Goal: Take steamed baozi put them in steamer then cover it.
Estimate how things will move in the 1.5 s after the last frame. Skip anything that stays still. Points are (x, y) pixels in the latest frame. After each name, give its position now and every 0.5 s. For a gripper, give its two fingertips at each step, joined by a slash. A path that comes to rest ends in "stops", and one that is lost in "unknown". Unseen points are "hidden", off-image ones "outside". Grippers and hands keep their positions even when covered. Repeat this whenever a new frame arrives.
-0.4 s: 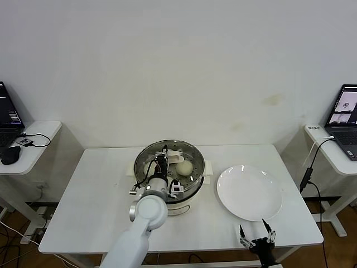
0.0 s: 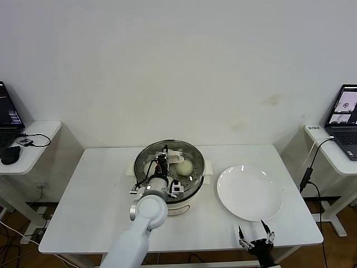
robot's left gripper: (168, 145)/(168, 146) (166, 144)/(166, 147) (165, 142)/(167, 154) (149, 156)/(159, 173)

